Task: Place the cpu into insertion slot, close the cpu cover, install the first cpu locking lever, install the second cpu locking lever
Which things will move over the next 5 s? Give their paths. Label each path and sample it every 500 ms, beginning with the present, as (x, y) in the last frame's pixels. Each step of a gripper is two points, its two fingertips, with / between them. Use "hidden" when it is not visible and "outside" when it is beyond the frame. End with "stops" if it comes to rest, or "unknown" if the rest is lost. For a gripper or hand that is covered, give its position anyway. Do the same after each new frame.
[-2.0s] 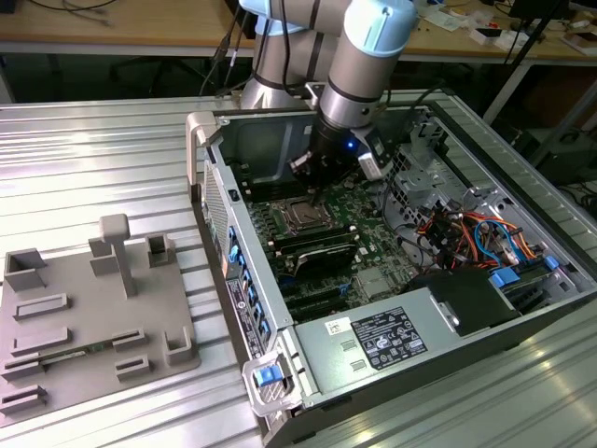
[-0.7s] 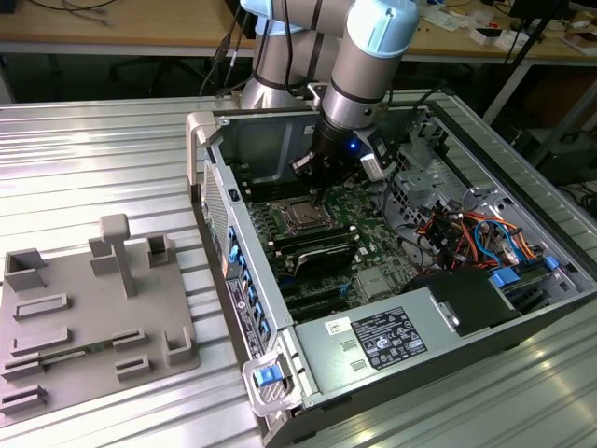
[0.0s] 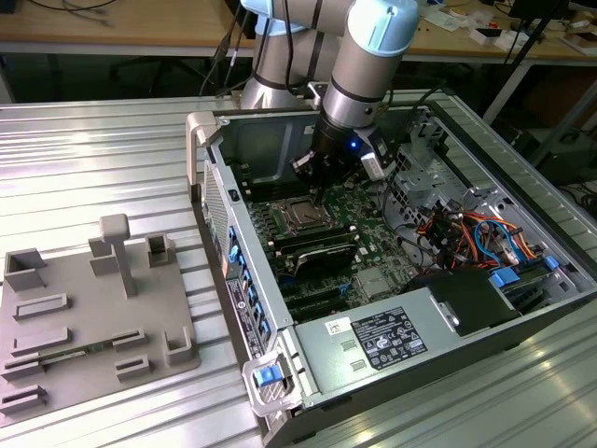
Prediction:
gripper: (318, 194)/(318, 194) (319, 190)/(319, 190) (321, 193)/(321, 193) (324, 194)/(323, 194) (325, 197)/(325, 197) (329, 201)/(328, 201) (331, 201)/(331, 201) (334, 205)/(333, 205) (335, 210)/(335, 210) (330, 213)/(329, 213) (322, 215)/(321, 215)

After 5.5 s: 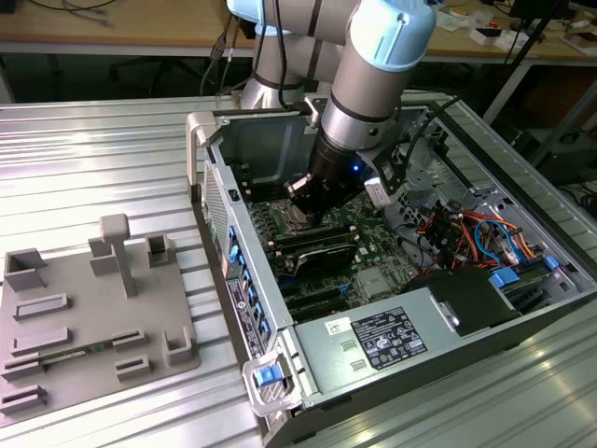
gripper: (316, 219)/(316, 219) (311, 222)/(311, 222) (304, 225)/(304, 225) (301, 226)/(301, 226) (299, 226)/(299, 226) stops

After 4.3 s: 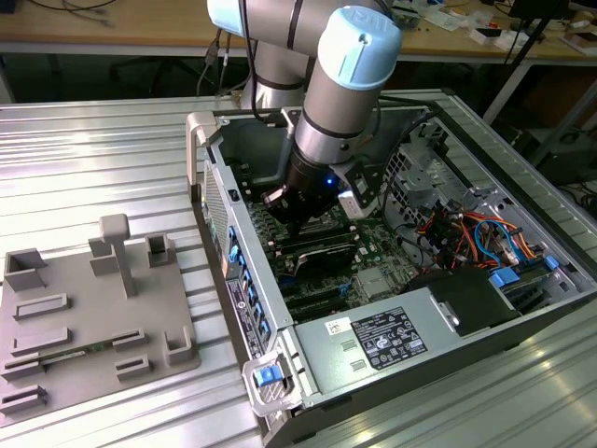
gripper: (296, 227)/(296, 227) (296, 227)/(295, 227) (295, 226)/(295, 226) (295, 226)/(295, 226) (295, 226)/(294, 226) (294, 225)/(294, 225) (294, 225)/(294, 225) (294, 224)/(294, 224) (296, 219)/(295, 219) (298, 212)/(297, 212) (311, 208)/(311, 208)

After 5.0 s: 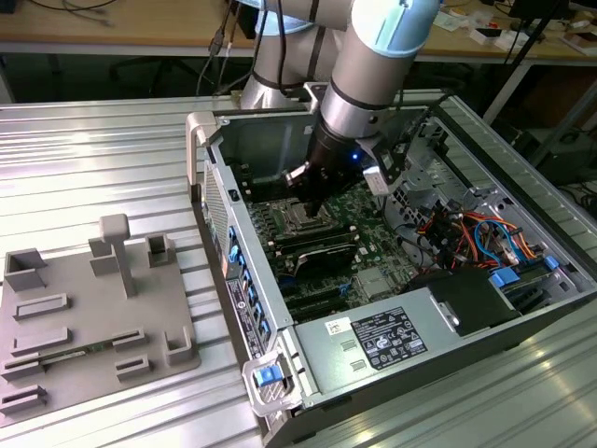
gripper: (311, 208)/(311, 208) (328, 205)/(328, 205) (332, 211)/(332, 211) (329, 214)/(329, 214) (323, 212)/(323, 212) (314, 217)/(313, 217) (308, 220)/(308, 220) (305, 222)/(304, 222) (303, 223)/(302, 223) stops

